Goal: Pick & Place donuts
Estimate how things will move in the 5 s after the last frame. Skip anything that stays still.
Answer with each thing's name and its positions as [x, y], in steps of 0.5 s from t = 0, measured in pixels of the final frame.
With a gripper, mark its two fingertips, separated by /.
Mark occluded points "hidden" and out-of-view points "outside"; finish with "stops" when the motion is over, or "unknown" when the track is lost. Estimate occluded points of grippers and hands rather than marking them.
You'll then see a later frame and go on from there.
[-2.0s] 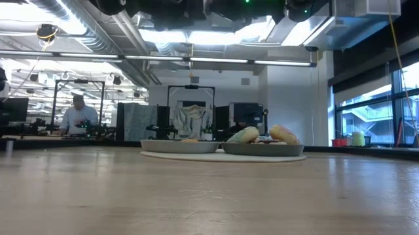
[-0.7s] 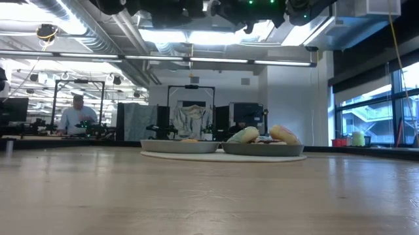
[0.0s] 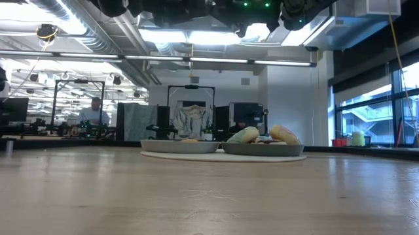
small purple donut: [209, 5] [209, 5] [209, 5] [209, 5] [207, 11] [202, 44] [196, 77] [182, 117] [176, 138] [177, 140] [178, 140]
robot's left gripper: [195, 19]/[205, 16] [195, 15]/[205, 11] [198, 13]/[203, 12] [199, 13]/[202, 12] [199, 13]/[202, 12] [195, 15]/[197, 14] [197, 68]/[198, 67] [171, 116]/[172, 115] [168, 140]/[169, 139] [170, 138]/[174, 136] [166, 139]/[176, 134]
robot's right gripper: [208, 11]/[209, 12] [205, 12]/[206, 14] [205, 12]/[206, 14] [205, 12]/[206, 13] [203, 13]/[206, 17] [206, 15]/[212, 22] [233, 31]/[240, 35] [232, 34]/[239, 38] [234, 38]/[241, 42] stops

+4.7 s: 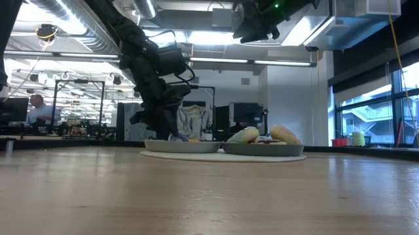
robot's left gripper: [168, 139]/[175, 136] [164, 135]/[173, 129] [169, 96]/[176, 89] [161, 36]/[162, 26] [143, 47]/[142, 37] [131, 59]/[128, 49] [126, 59]/[125, 49] [117, 55]/[117, 44] [118, 57]/[118, 46] stops
robot's right gripper: [234, 38]/[241, 42] [234, 38]/[241, 42] [244, 43]/[248, 47] [276, 32]/[275, 42] [303, 40]/[301, 53] [313, 49]/[311, 61] [322, 46]/[320, 58] [324, 52]/[323, 63] [324, 55]/[323, 66] [319, 63]/[321, 73] [317, 75]/[319, 83]

